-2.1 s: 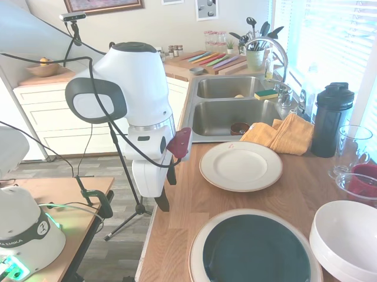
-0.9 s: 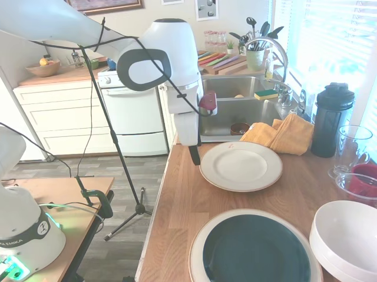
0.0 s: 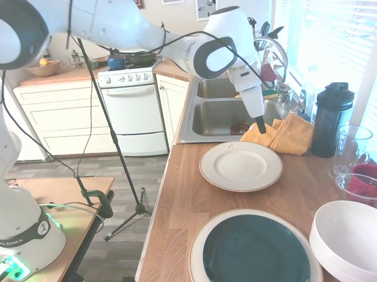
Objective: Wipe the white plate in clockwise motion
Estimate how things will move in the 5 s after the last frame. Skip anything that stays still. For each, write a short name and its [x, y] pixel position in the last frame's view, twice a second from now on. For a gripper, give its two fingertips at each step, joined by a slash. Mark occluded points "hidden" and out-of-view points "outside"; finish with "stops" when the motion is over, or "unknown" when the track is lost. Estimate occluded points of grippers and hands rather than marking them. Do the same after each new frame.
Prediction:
orange towel: [282, 136] [282, 136] [281, 136] [279, 136] [275, 135] [271, 134] [269, 132] [273, 121] [278, 106] [278, 88] [274, 69]
robot gripper: [263, 133]/[258, 118] [295, 140]/[287, 125] [302, 150]/[294, 133] [297, 151]/[291, 135] [292, 148]/[287, 133] [287, 144]/[284, 131] [285, 137]/[284, 132] [285, 116]/[284, 113] [286, 88]/[286, 85] [283, 55]/[283, 52] [273, 17]/[274, 15]

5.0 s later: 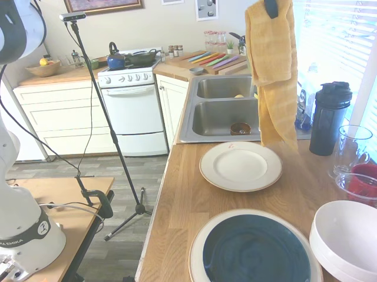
orange towel: [274, 69] [260, 72] [243, 110] [238, 134] [235, 154] [240, 157] [243, 161] [243, 165] [243, 168] [242, 163] [254, 160]
white plate with red marks: [241, 166] [241, 166] [241, 166] [241, 166] [241, 166] [242, 166] [244, 166] [250, 166] [256, 166] stops
robot gripper: [273, 17]/[274, 15] [256, 22]/[257, 19] [243, 69]/[244, 66] [237, 104]/[238, 101] [233, 135]/[235, 131] [240, 147]/[242, 144] [245, 156]/[246, 152] [245, 157]/[246, 153] [246, 158]/[247, 155] [242, 152]/[243, 148] [256, 149]/[257, 145]

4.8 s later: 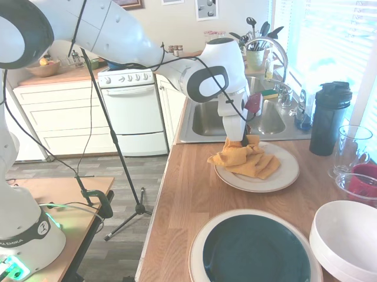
orange towel: [245, 159] [267, 161] [278, 173] [265, 176] [245, 169] [239, 159] [239, 134] [239, 110] [238, 95] [217, 109] [191, 129]
white plate with red marks: [257, 166] [263, 167] [268, 171] [269, 172] [268, 171] [263, 169] stops
robot gripper: [244, 147]/[246, 144] [273, 150]/[273, 147] [287, 165]/[288, 162] [269, 166]/[270, 162] [244, 156]/[246, 153] [238, 146]/[239, 142] [236, 108]/[237, 104] [234, 70]/[235, 67] [230, 38]/[233, 35] [210, 54]/[213, 50] [186, 81]/[188, 77]

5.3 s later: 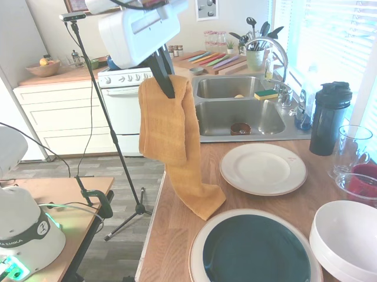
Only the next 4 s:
orange towel: [176, 141] [178, 150] [180, 160] [182, 169] [186, 171] [188, 174] stops
robot gripper: [171, 98]/[174, 93] [174, 110]/[176, 106] [176, 123]/[178, 119] [178, 135]/[180, 132] [185, 138]/[186, 135] [190, 143]/[191, 140] [191, 148]/[193, 142] [192, 147]/[194, 136] [189, 140]/[192, 127]

